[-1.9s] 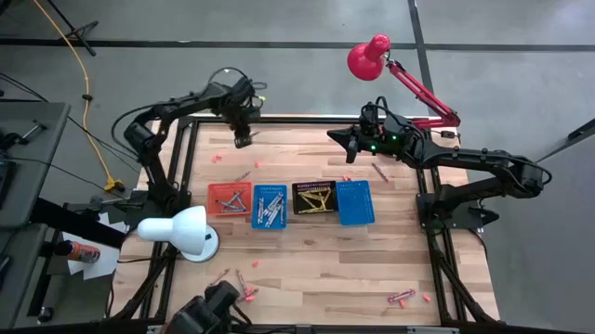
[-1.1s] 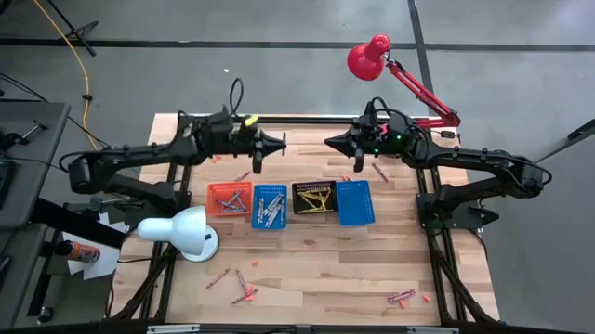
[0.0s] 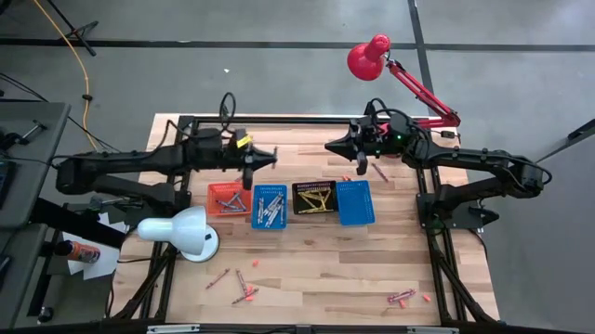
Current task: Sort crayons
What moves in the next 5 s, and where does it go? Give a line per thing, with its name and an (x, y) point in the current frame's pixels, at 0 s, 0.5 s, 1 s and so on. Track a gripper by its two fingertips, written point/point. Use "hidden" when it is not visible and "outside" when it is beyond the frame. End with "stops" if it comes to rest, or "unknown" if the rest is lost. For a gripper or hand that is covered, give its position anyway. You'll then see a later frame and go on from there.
gray metal bolt: (275, 158) hidden hidden hidden (229, 209) stops
robot's left gripper: (277, 157)/(277, 157) (233, 195)/(233, 195) (227, 201)/(227, 202) (228, 198)/(231, 204) (285, 134)/(288, 141) (292, 147)/(292, 148) stops
robot's right gripper: (326, 146)/(326, 146) (325, 144)/(325, 144) (326, 146)/(326, 146) (326, 146)/(326, 146) (325, 147)/(325, 147) (324, 146)/(324, 146) (324, 146)/(324, 146) (335, 158)/(335, 158) (373, 168)/(379, 166) (375, 174)/(383, 171) (384, 177)/(385, 176)

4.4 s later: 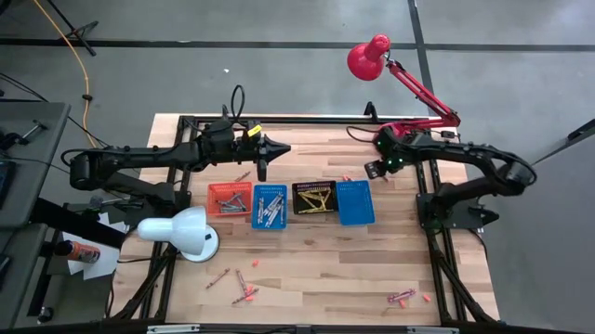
purple crayon: (379, 172) (379, 172) (379, 173) (349, 147) hidden hidden hidden (347, 211) (342, 211) stops
robot's left gripper: (291, 148)/(291, 148) (291, 147)/(291, 147) (288, 144)/(288, 144) (275, 126)/(275, 127) (274, 126)/(274, 126) (275, 130)/(275, 130) (275, 130)/(275, 130) (275, 131)/(275, 131) (274, 125)/(274, 125) (277, 137)/(277, 138) (274, 133)/(274, 133)
robot's right gripper: (376, 172)/(383, 170) (383, 177)/(385, 176) (378, 177)/(378, 177) (348, 148)/(348, 147) (347, 149)/(347, 149) (356, 184)/(356, 184) (356, 199)/(358, 199) (350, 196)/(354, 196) (343, 147)/(344, 142) (341, 148)/(341, 148) (340, 149)/(340, 149)

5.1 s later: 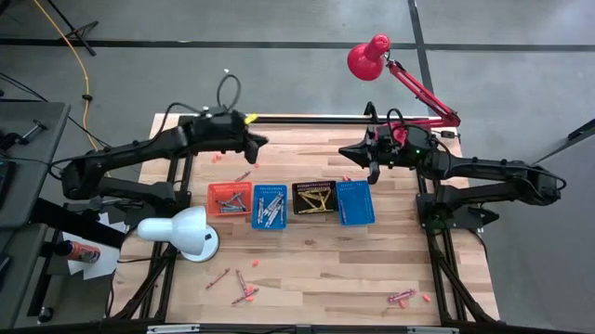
pink crayon: (242, 177) (242, 177) (242, 177) (241, 176) (250, 168) (268, 155) (286, 142) (326, 164) (354, 187) (356, 199) (358, 211)
robot's left gripper: (268, 139)/(269, 140) (240, 171)/(246, 176) (239, 175)/(246, 179) (238, 173)/(239, 173) (244, 157)/(244, 158) (272, 120)/(272, 120) (290, 133)/(290, 133) (323, 150)/(323, 150) (364, 191)/(364, 191) (362, 189)/(363, 194) (330, 143)/(332, 153)
robot's right gripper: (340, 150)/(340, 150) (339, 153)/(339, 153) (339, 154)/(339, 154) (339, 155)/(339, 155) (339, 155)/(339, 155) (338, 154)/(338, 154) (326, 160)/(326, 160) (349, 133)/(349, 133) (354, 129)/(354, 129) (354, 129)/(354, 129) (353, 136)/(353, 136)

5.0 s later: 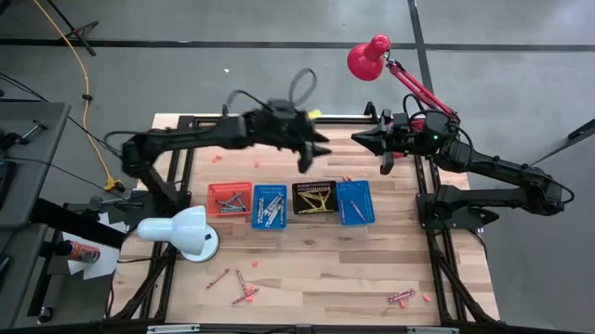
robot's left gripper: (330, 143)/(332, 153) (288, 155)/(288, 165) (277, 148)/(277, 159) stops
robot's right gripper: (353, 136)/(353, 136) (350, 147)/(350, 147) (349, 151)/(349, 151) (382, 262)/(382, 262) (400, 307)/(399, 299) (392, 299)/(392, 290) (390, 295)/(390, 286) (388, 291)/(389, 283) (386, 276)/(386, 267) (398, 270)/(400, 262) (410, 263)/(414, 257)

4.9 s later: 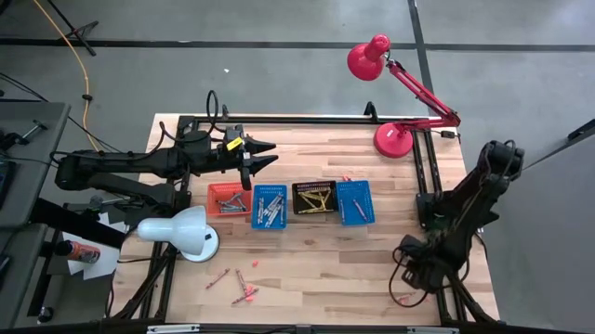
magenta crayon: hidden hidden hidden hidden hidden (356, 175) hidden hidden hidden (347, 209) (348, 209)
robot's right gripper: (410, 267)/(414, 261) (411, 261)/(415, 255) (414, 258)/(415, 257) (414, 259)/(414, 259) (378, 259)/(378, 259) (350, 196)/(350, 196) (356, 169)/(356, 169) (355, 191)/(355, 191) (354, 205)/(355, 205) (350, 205)/(356, 203) (337, 186)/(339, 179)

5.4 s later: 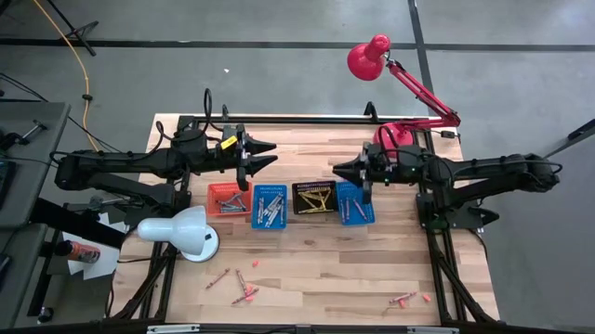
robot's left gripper: (277, 147)/(278, 156) (277, 147)/(278, 156) (287, 146)/(289, 154) (286, 207)/(284, 217) (266, 247)/(258, 255) (250, 265)/(242, 272) (239, 278)/(232, 284) (241, 279)/(234, 284) (246, 277)/(241, 281) (249, 272)/(249, 273) (288, 207)/(288, 207)

